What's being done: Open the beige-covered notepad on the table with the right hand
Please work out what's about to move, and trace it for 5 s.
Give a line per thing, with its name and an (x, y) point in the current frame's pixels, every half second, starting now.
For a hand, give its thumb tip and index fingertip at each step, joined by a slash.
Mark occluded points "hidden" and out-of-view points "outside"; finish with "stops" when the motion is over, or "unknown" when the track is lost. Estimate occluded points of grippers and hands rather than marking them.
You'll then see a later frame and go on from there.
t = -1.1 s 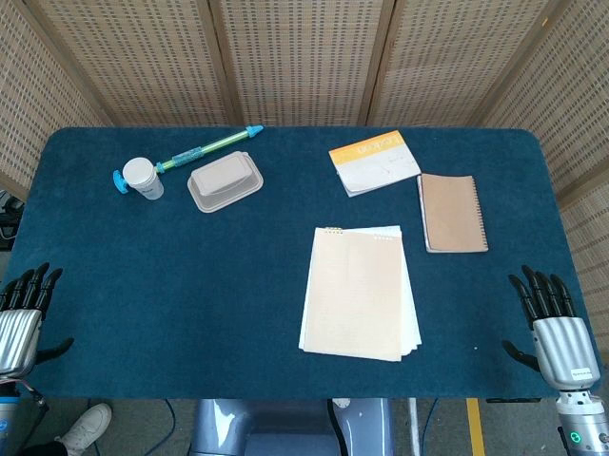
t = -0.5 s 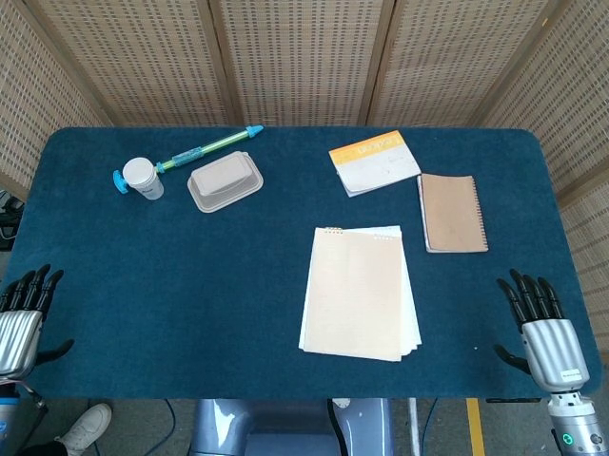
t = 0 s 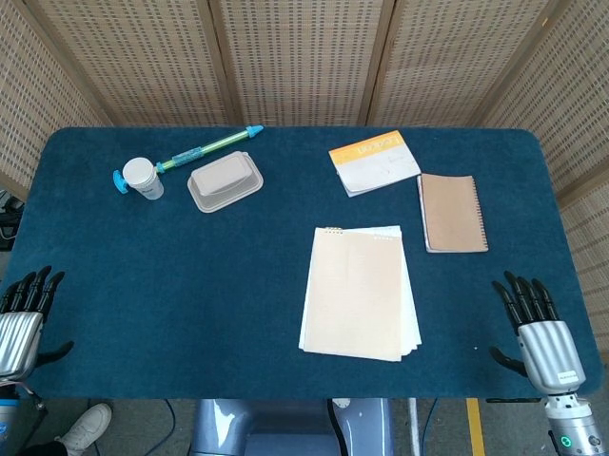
beige-covered notepad: (358, 293) (358, 293) (358, 293) (358, 293) (358, 293) (358, 293) (358, 289) (358, 282) (357, 276) (356, 272) (361, 281)
right robot hand: (490, 348)/(492, 282) (443, 355)/(438, 294) (391, 363)/(379, 307) (371, 365)/(357, 311) (366, 367)/(352, 312) (367, 364)/(354, 313) (370, 357)/(358, 310) (374, 343)/(360, 295) (375, 332)/(360, 280) (376, 329)/(360, 281) (379, 321)/(364, 284)

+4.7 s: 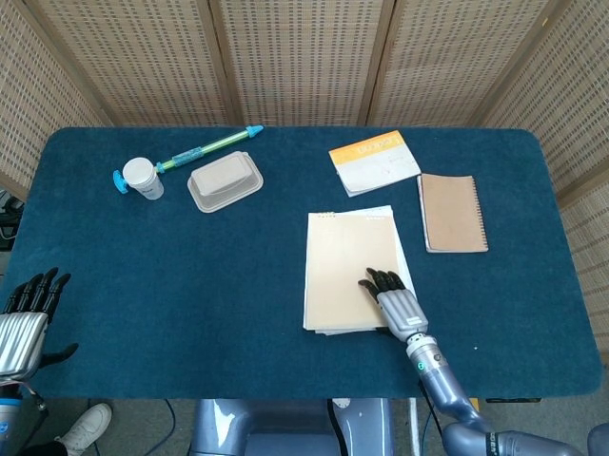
beige-covered notepad: (356, 272) (364, 287) (384, 307) (406, 338) (398, 348) (376, 341) (368, 327) (364, 310) (358, 295) (363, 291) (362, 282)
right robot hand: (376, 329)/(359, 282) (381, 316)/(368, 285) (403, 327)/(389, 301) (430, 364)/(413, 337) (425, 366)/(405, 337) (401, 334)/(379, 304) (384, 275)/(368, 250) (370, 234)/(359, 211) (356, 207)/(345, 184) (351, 204)/(341, 180) (361, 214)/(347, 161)

